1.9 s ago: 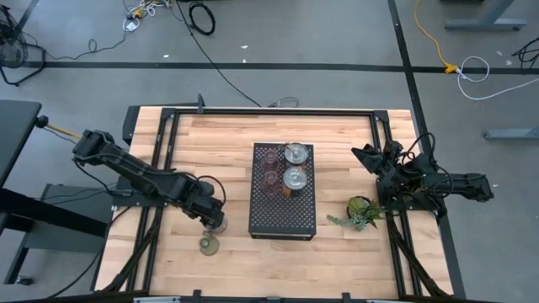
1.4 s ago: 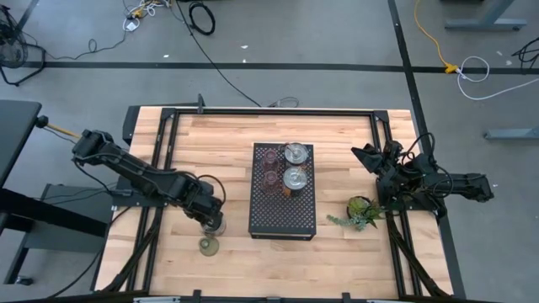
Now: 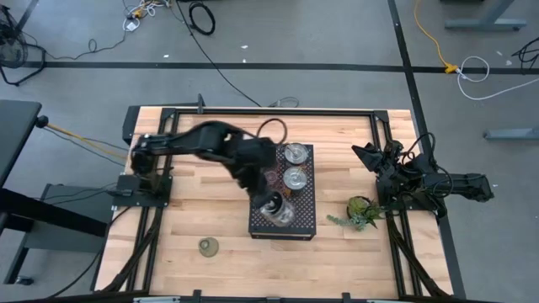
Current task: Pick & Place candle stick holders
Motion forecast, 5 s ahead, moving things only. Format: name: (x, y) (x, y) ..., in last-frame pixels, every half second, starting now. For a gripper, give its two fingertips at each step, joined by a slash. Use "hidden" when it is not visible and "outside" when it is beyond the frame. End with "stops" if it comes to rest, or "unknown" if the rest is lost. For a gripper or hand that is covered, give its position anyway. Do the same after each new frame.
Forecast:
clear glass candlestick holder: (277, 210) (295, 205) stops
robot's left gripper: (266, 193)/(266, 193) (284, 190)/(284, 190) (288, 193)/(288, 193) (289, 194)/(290, 195) (293, 192)/(294, 195) (298, 188)/(300, 192) (244, 175)/(246, 178) (194, 226)/(198, 228) (198, 241)/(202, 242) stops

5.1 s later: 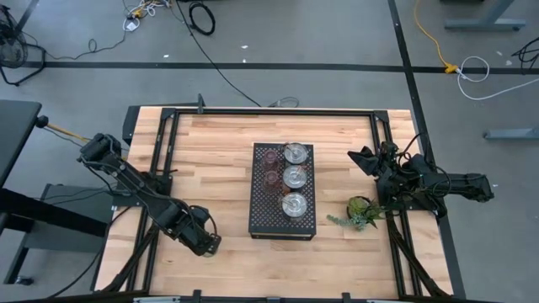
green glass candlestick holder: (208, 246) (208, 246) hidden hidden hidden (210, 242) (210, 242) (210, 242) (209, 242) (208, 240) (222, 221)
robot's left gripper: (199, 244)/(203, 246) (201, 242)/(205, 243) (200, 241)/(204, 243) (204, 243)/(206, 244) (207, 241)/(207, 241) (206, 239)/(211, 241) (198, 238)/(203, 240) (199, 234)/(206, 236) (202, 239)/(208, 241) (204, 242)/(205, 242) (213, 220)/(214, 221)

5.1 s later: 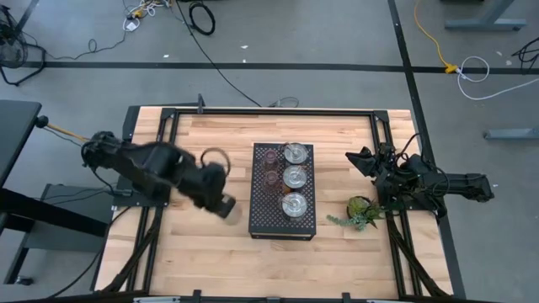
green glass candlestick holder: (230, 213) (264, 202) (268, 207) stops
robot's left gripper: (222, 210)/(223, 211) (256, 196)/(256, 196) (262, 202)/(263, 203) (266, 202)/(267, 203) (264, 196)/(267, 200) (264, 193)/(267, 197) (235, 127)/(238, 133) (211, 136)/(213, 141) (222, 168)/(223, 172) (222, 169)/(223, 173) (217, 170)/(218, 175)
robot's right gripper: (348, 157)/(346, 155) (348, 157)/(346, 154) (348, 157)/(346, 154) (348, 157)/(346, 155) (348, 157)/(346, 155) (348, 157)/(347, 154) (351, 143)/(352, 140) (329, 139)/(330, 135) (328, 144)/(329, 141) (325, 164)/(327, 163) (331, 176)/(332, 175)

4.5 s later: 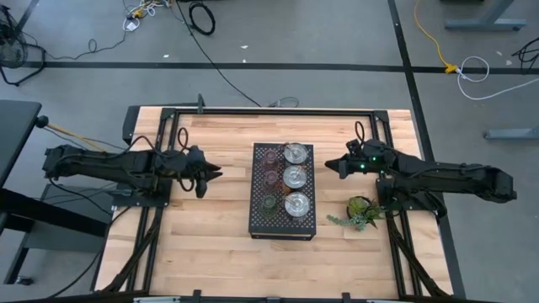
robot's left gripper: (222, 169)/(223, 173) (217, 170)/(218, 175) (215, 173)/(216, 178) (211, 168)/(210, 172) stops
robot's right gripper: (325, 164)/(327, 163) (331, 176)/(332, 175) (340, 186)/(339, 183) (345, 186)/(342, 184) (345, 186)/(342, 184) (340, 175)/(341, 170) stops

